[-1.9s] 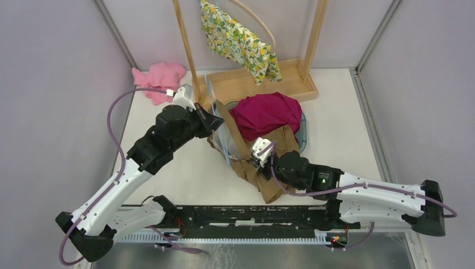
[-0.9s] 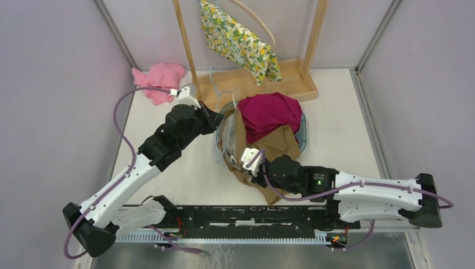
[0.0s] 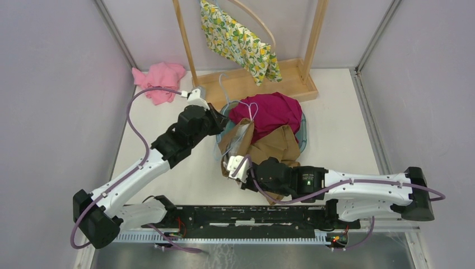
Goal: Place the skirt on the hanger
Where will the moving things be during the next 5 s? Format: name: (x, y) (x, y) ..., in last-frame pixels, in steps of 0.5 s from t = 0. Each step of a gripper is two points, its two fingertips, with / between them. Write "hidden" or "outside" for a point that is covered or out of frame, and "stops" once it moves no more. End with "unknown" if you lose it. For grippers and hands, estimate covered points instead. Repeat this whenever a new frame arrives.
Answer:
brown skirt: (263, 157) (264, 158) (264, 158) (265, 159) (265, 159) (265, 159) (268, 161) (270, 163) stops
light blue wire hanger: (235, 123) (238, 127) (239, 129) (240, 129) (240, 130) (241, 131) (243, 131) stops
robot's left gripper: (228, 118)/(228, 118) (232, 122)/(232, 122) (233, 121)/(233, 121) (235, 122)/(235, 122) (236, 123)/(236, 123) (237, 124)/(237, 124) stops
robot's right gripper: (235, 175)/(235, 175) (230, 174)/(230, 174) (228, 173)/(228, 173) (228, 173)/(228, 173) (227, 172)/(227, 172) (228, 170)/(228, 170) (230, 171)/(230, 171) (231, 169)/(231, 169) (232, 164)/(232, 164) (237, 164)/(237, 164) (237, 167)/(237, 167)

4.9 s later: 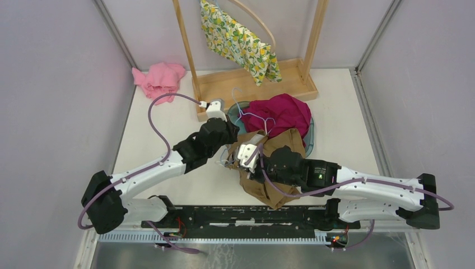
robot's left gripper: (238, 127)/(238, 127) (238, 127)/(238, 127) (238, 127)/(238, 127) (238, 127)/(238, 127) (240, 129)/(240, 129) (238, 130)/(238, 130) (239, 130)/(239, 130) (239, 131)/(239, 131) (242, 131)/(242, 131) (245, 132)/(245, 132) (249, 133)/(249, 133)
robot's right gripper: (237, 166)/(237, 166) (237, 169)/(237, 169) (237, 170)/(237, 170) (238, 170)/(238, 170) (239, 168)/(239, 168) (241, 161)/(241, 161) (246, 153)/(246, 153) (240, 155)/(240, 155) (239, 152)/(239, 152) (245, 146)/(245, 146) (248, 144)/(248, 144)

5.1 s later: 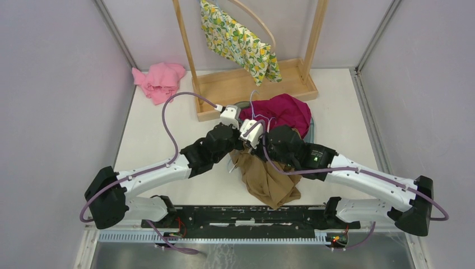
brown skirt: (272, 167) (272, 167) (275, 166) (278, 167) (282, 169) (285, 171) (285, 172) (288, 176) (291, 179) stops
light blue wire hanger: (251, 134) (254, 134) (259, 133) (262, 134) (264, 138) (266, 141) (266, 142) (270, 146) (273, 149) stops
magenta cloth: (277, 117) (278, 117) (283, 116) (289, 117) (299, 124) (306, 128) (306, 128) (309, 131) stops
teal plastic basket: (271, 132) (272, 131) (275, 131) (281, 131) (289, 135) (294, 138) (294, 139) (297, 142) (299, 144) stops
robot's left gripper: (249, 133)/(249, 133) (252, 134)/(252, 134) (256, 133)/(256, 133) (257, 132)/(257, 132) (253, 137)/(253, 137) (252, 141)/(252, 141) (251, 144)/(251, 144) (255, 147)/(255, 147) (258, 152)/(258, 152) stops
robot's right gripper: (248, 143)/(248, 143) (251, 145)/(251, 145) (249, 154)/(249, 154) (249, 160)/(249, 160) (247, 168)/(247, 168) (244, 167)/(244, 167) (249, 180)/(249, 180) (250, 188)/(250, 188) (253, 193)/(253, 193) (254, 197)/(261, 183) (271, 153)/(286, 144)

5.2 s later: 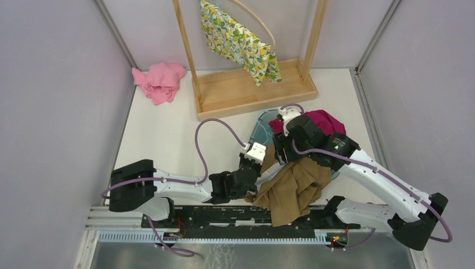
robot's left gripper: (260, 151)/(260, 151) (261, 152)/(261, 152) (260, 152)/(260, 152) (262, 153)/(262, 153) (261, 153)/(261, 153) (256, 152)/(263, 155) (248, 149)/(258, 154) (227, 160)/(245, 165) (238, 185)/(238, 185) (248, 198)/(248, 198) (258, 194)/(258, 194)
robot's right gripper: (276, 156)/(290, 150) (265, 158)/(276, 155) (262, 154)/(273, 154) (261, 145)/(269, 146) (257, 151)/(260, 151) (256, 150)/(256, 150) (256, 149)/(256, 149) (258, 152)/(258, 152) (260, 152)/(260, 152) stops

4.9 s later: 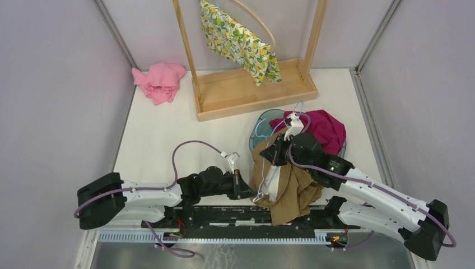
robot's left gripper: (257, 194)/(257, 194) (257, 193)/(258, 193) (247, 195)/(250, 195) (251, 193)/(253, 193) (254, 197)/(256, 198) (255, 196)/(257, 197) (258, 197)/(259, 197) (262, 195)/(262, 195) (265, 190)/(265, 190) (265, 183)/(265, 183) (267, 179)/(267, 179)

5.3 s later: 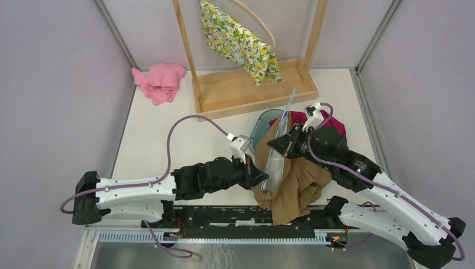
brown skirt: (290, 172) (290, 170) (290, 168) (288, 167) (286, 167) (286, 168) (285, 168) (285, 168) (284, 167) (279, 163) (273, 159)
light blue wire hanger: (279, 139) (279, 132) (278, 124) (268, 117) (267, 117) (265, 117) (264, 117) (264, 117) (264, 117) (263, 106) (261, 94)
robot's left gripper: (268, 174)/(268, 174) (266, 165)/(266, 165) (264, 158)/(264, 158) (262, 142)/(262, 142) (252, 141)/(252, 141) (252, 147)/(252, 147) (237, 151)/(237, 151) (248, 165)/(248, 165) (256, 159)/(256, 159) (259, 150)/(259, 150) (235, 139)/(235, 139)
robot's right gripper: (268, 143)/(268, 143) (270, 132)/(270, 132) (269, 122)/(269, 122) (257, 114)/(257, 114) (259, 115)/(259, 115) (256, 112)/(256, 112) (256, 111)/(256, 111) (256, 111)/(256, 111) (256, 112)/(256, 112) (255, 110)/(255, 110) (255, 68)/(255, 68)

